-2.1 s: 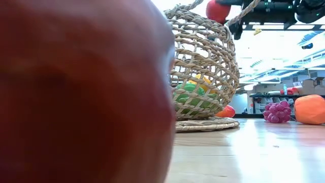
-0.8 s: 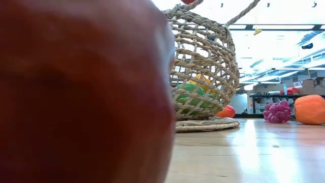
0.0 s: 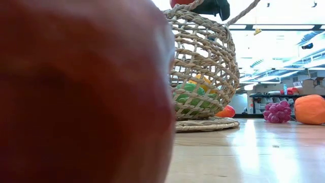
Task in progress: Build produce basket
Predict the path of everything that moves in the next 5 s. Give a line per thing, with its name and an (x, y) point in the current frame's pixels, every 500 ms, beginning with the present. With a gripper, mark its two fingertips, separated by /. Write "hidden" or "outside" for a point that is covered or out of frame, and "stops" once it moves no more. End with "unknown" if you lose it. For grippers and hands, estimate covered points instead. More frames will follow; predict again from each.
red apple: (183, 1) (182, 1) (181, 1) hidden (165, 17) hidden hidden hidden hidden hidden hidden
robot's right gripper: (185, 12)/outside (182, 7)/outside outside/(180, 4) outside (155, 29)/(163, 50) (144, 50)/(151, 68) (149, 63)/(155, 77) (150, 44)/(156, 63) (178, 17)/(184, 31) (204, 41)/(212, 49) (215, 74)/(226, 78)

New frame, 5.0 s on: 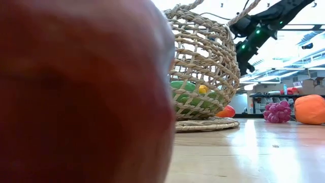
red-orange pear: (224, 112) (224, 112) (225, 112) (225, 112) (217, 90) (204, 53) hidden hidden (172, 3) (170, 2) (167, 1)
robot's right gripper: (215, 74)/(226, 78) (212, 92)/(220, 93) (216, 107)/(221, 104) (221, 109)/(224, 106) (220, 100)/(223, 98) (210, 51)/(213, 54) outside outside outside (178, 18)/outside (174, 15)/(174, 1)

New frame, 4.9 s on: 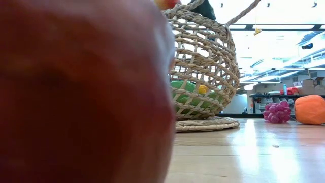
red-orange pear: (167, 1) hidden (164, 80) hidden hidden hidden hidden hidden hidden hidden hidden
robot's right gripper: (176, 14)/outside (170, 41)/(170, 32) (166, 78)/(164, 66) (166, 62)/(168, 46) (199, 15)/(209, 1) (218, 28)/(225, 25) (253, 62)/(261, 63) (291, 86)/(296, 85) (301, 94)/(304, 91) (302, 101)/(304, 98) (313, 109)/(311, 104)

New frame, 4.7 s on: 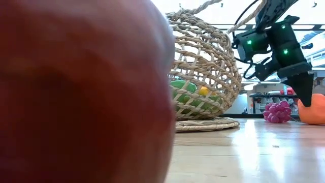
orange: (314, 109) (316, 109) (307, 97) (265, 61) (227, 34) (202, 18) (176, 2) (182, 0) hidden hidden (181, 4)
robot's right gripper: (306, 106)/(307, 101) (312, 109)/(311, 104) (309, 103)/(308, 99) (262, 59)/(267, 59) outside/(218, 7) outside (185, 5)/outside (182, 7)/outside outside outside outside/(187, 9)

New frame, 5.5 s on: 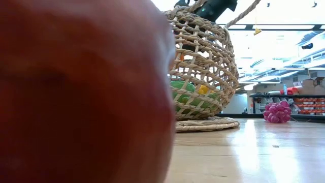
robot's right gripper: (168, 46)/(175, 56) (165, 52)/(169, 60) (171, 4)/(170, 19) outside outside outside outside outside outside outside/(125, 39) outside

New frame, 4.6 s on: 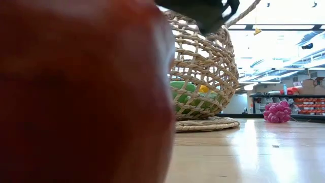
red and yellow mango: (76, 94) (76, 94) (76, 94) (82, 96) (93, 98) (114, 101) (135, 103) hidden hidden hidden hidden
robot's right gripper: outside/(116, 14) outside outside outside/(12, 24) outside/(72, 91) (10, 129)/(83, 107) (34, 117)/(86, 101) outside outside outside outside

